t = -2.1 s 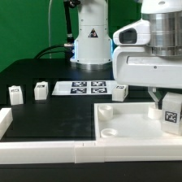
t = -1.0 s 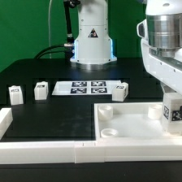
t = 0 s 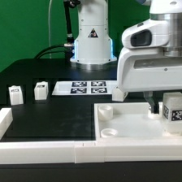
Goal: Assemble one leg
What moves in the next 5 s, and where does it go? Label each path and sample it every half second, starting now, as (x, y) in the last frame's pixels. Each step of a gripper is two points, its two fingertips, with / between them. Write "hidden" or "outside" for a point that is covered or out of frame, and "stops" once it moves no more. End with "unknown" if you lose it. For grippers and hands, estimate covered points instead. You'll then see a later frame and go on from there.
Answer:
robot gripper: (156, 113)/(180, 112) (164, 115)/(180, 111) (169, 115)/(180, 110) (163, 114)/(180, 115) (157, 112)/(180, 118) (154, 111)/(180, 118) (150, 109)/(180, 118) (151, 109)/(180, 118) (155, 110)/(180, 116) (159, 111)/(180, 115) (162, 109)/(180, 117)

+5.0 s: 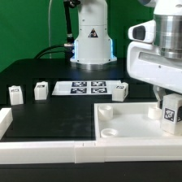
robot gripper: (162, 109)/(180, 117) (171, 108)/(180, 121) (166, 106)/(180, 116) (161, 107)/(180, 111) (160, 110)/(180, 109) (165, 111)/(180, 110) (163, 109)/(180, 112) (164, 107)/(179, 116) (163, 105)/(180, 120) (157, 105)/(180, 115) (153, 110)/(180, 110)

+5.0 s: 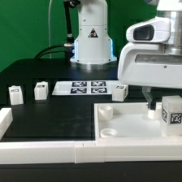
white table leg with tags: (172, 116) (171, 116) (172, 116) (173, 115) (173, 115) (172, 115) (172, 115) (172, 115) (170, 115) (157, 114) (145, 113)
white square tabletop: (137, 123) (136, 123) (137, 123) (137, 122) (137, 122) (136, 123) (136, 123) (136, 122) (135, 121) (128, 119) (121, 119)
robot gripper: (153, 110)/(180, 110) (161, 112)/(180, 112) (161, 110)/(180, 114) (165, 107)/(179, 117) (166, 104)/(179, 120) (159, 104)/(180, 117) (151, 107)/(180, 111) (155, 109)/(180, 111) (158, 109)/(180, 112) (146, 105)/(165, 114) (133, 100)/(150, 117)

